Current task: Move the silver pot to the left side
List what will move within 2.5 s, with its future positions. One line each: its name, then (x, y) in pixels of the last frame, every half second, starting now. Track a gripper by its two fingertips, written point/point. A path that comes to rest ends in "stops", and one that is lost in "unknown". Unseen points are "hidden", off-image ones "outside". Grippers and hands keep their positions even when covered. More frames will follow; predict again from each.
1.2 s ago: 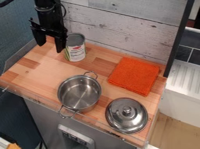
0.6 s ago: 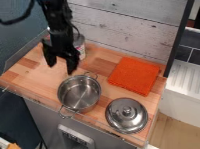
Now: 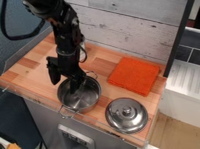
silver pot: (79, 94) (82, 94) (67, 77) (44, 62) (36, 66) (37, 70)
black robot gripper: (55, 84)/(72, 93) (60, 89)/(65, 92) (46, 73)/(49, 74) (23, 56)/(27, 58) (17, 63)/(20, 64) (18, 69)/(21, 70)

